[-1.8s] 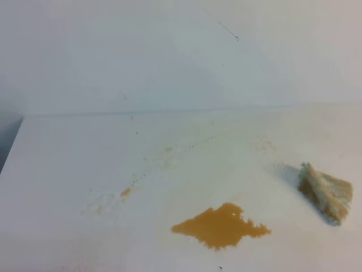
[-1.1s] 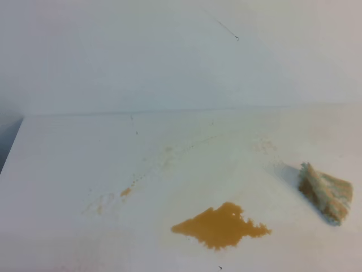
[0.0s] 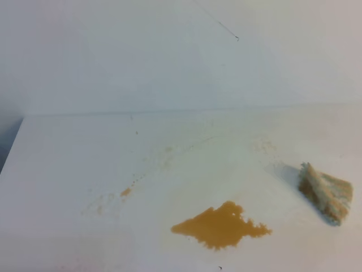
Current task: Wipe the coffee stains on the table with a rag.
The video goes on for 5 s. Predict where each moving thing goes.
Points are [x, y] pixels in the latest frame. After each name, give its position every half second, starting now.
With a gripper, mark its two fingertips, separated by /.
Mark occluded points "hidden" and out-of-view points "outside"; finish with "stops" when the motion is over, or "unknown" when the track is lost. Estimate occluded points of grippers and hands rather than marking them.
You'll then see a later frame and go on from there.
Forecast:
stained rag: [326, 193] [326, 193] [326, 193] [326, 193] [326, 193] [326, 193] [326, 193] [292, 209] [259, 225] [216, 233] [182, 239]
robot's right gripper: outside outside outside outside [355, 167]/outside [308, 179]/[354, 161] [303, 186]/[333, 173] [305, 189]/[308, 187] [249, 210]/[252, 208] [197, 225]/[200, 223] [164, 234]/[167, 232]

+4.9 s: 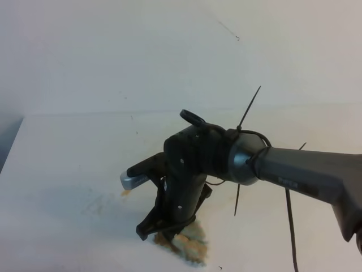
stained rag: [183, 239] [180, 241] [201, 228] [244, 202] [272, 185] [275, 185] stops
robot's right gripper: [167, 233]/[170, 231] [162, 237]/[165, 235] [187, 221]/[189, 219] [236, 189]/[238, 188] [266, 172]/[270, 171] [261, 161]/[287, 155] [264, 65]/[268, 64] [316, 135]/[317, 135] outside outside outside

